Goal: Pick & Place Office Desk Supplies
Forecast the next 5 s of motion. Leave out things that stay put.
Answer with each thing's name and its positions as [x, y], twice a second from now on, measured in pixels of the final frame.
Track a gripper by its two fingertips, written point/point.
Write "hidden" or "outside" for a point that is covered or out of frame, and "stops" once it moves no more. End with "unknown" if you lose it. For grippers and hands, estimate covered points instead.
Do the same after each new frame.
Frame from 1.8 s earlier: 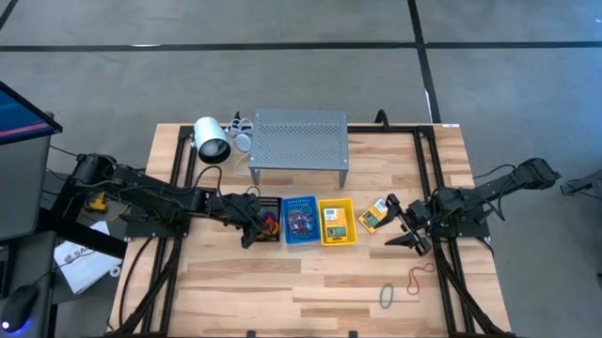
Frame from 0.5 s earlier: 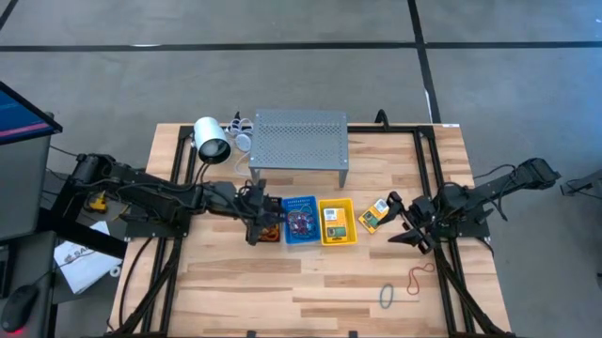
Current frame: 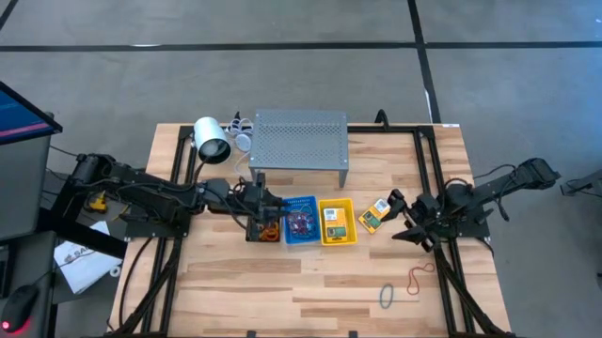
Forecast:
robot's right gripper: [391, 237]/[380, 222] [380, 236]/[374, 221] [382, 266]/[380, 251] [391, 289]/[390, 272] [388, 289]/[389, 273] [392, 291]/[392, 274] [385, 292]/[385, 276] [383, 294]/[384, 278] [387, 290]/[387, 274] stops

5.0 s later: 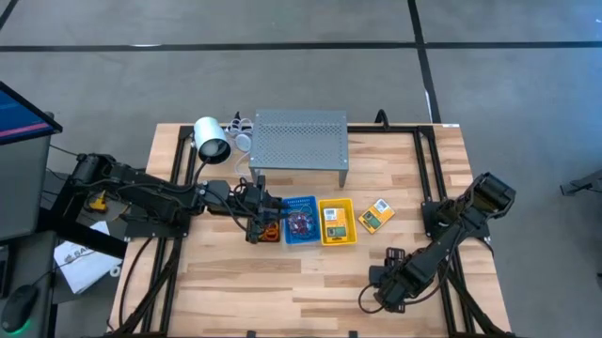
teal hair tie: hidden hidden hidden hidden hidden hidden [322, 259] [303, 224] [298, 215] [298, 209] [300, 215]
robot's left gripper: [291, 208]/[290, 215] [291, 208]/[290, 215] [290, 208]/[290, 215] [290, 208]/[290, 215] [290, 213]/[289, 220] [287, 229]/[286, 235] [281, 246]/[279, 253] stops
robot's right gripper: [387, 291]/[387, 275] [386, 291]/[386, 280] [386, 290]/[386, 280] [386, 286]/[386, 286] [386, 285]/[386, 285] [365, 277]/[365, 277] [327, 257]/[327, 257] [310, 221]/[310, 221] [308, 205]/[308, 205] [311, 202]/[311, 202] [308, 208]/[308, 208]

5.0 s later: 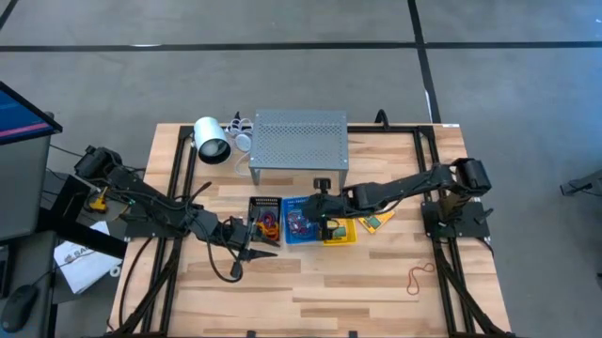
robot's right gripper: [308, 208]/[308, 208] [305, 222]/[305, 222] [305, 228]/[304, 223] [307, 228]/[305, 213] [340, 242]/[339, 227] [364, 280]/[364, 264] [360, 297]/[360, 281] [368, 293]/[365, 277] [403, 287]/[402, 272] [414, 289]/[415, 275] [411, 298]/[412, 285]

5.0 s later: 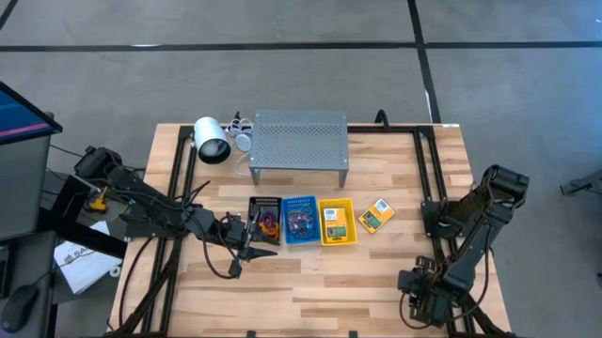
red rubber band: hidden [418, 278] [418, 278] [418, 278] [418, 278] [414, 277] [396, 273] hidden hidden hidden [313, 266]
robot's left gripper: [280, 246]/[278, 254] [280, 246]/[278, 254] [280, 246]/[278, 254] [280, 246]/[278, 254] [280, 246]/[278, 254] [280, 246]/[278, 254] [280, 246]/[278, 254] [280, 248]/[278, 256] [287, 256]/[285, 263] [294, 260]/[292, 267] [303, 258]/[301, 266]
robot's right gripper: [411, 298]/[412, 285] [408, 303]/[411, 290] [411, 302]/[414, 290] [411, 296]/[412, 291] [411, 294]/[411, 292] [410, 299]/[410, 299] [392, 297]/[392, 297] [361, 285]/[361, 285] [345, 275]/[345, 275] [326, 274]/[326, 274] [314, 268]/[314, 268]

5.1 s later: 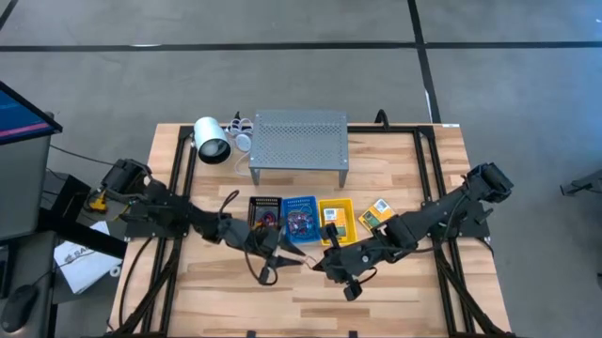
red rubber band: [313, 266] [311, 267] [305, 260] [303, 259] [302, 258] [291, 250] [266, 228] [268, 226] [282, 224] [298, 222] [306, 221]
robot's left gripper: [305, 257]/[303, 264] [305, 256]/[303, 263] [306, 257]/[304, 264] [305, 261]/[304, 261] [304, 261]/[304, 261] [295, 248]/[295, 248] [266, 226]/[265, 227] [271, 225]/[271, 225] [284, 224]/[284, 224] [300, 224]/[300, 224] [308, 224]/[308, 224]
robot's right gripper: [313, 267]/[313, 267] [308, 263]/[308, 263] [303, 260]/[303, 260] [302, 260]/[302, 260] [303, 264]/[300, 256] [320, 265]/[314, 247] [367, 247]/[364, 229] [387, 246]/[383, 230] [402, 247]/[394, 232] [393, 233]/[386, 219] [388, 226]/[382, 213]

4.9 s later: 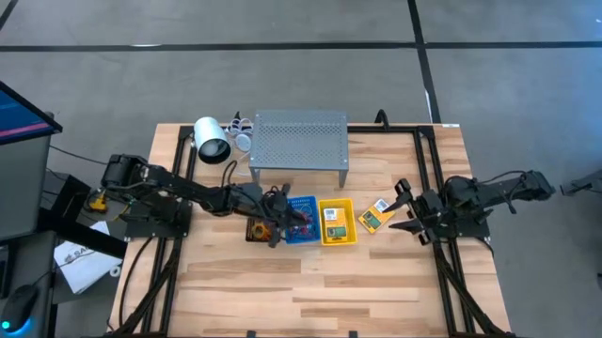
robot's left gripper: [309, 223]/[309, 223] [306, 221]/[306, 222] [306, 224]/[306, 224] [303, 218]/[303, 218] [301, 215]/[301, 215] [298, 214]/[299, 217] [297, 214]/[298, 221] [305, 209]/[306, 217] [319, 201]/[319, 209] [320, 200]/[320, 209] [323, 206]/[323, 215]

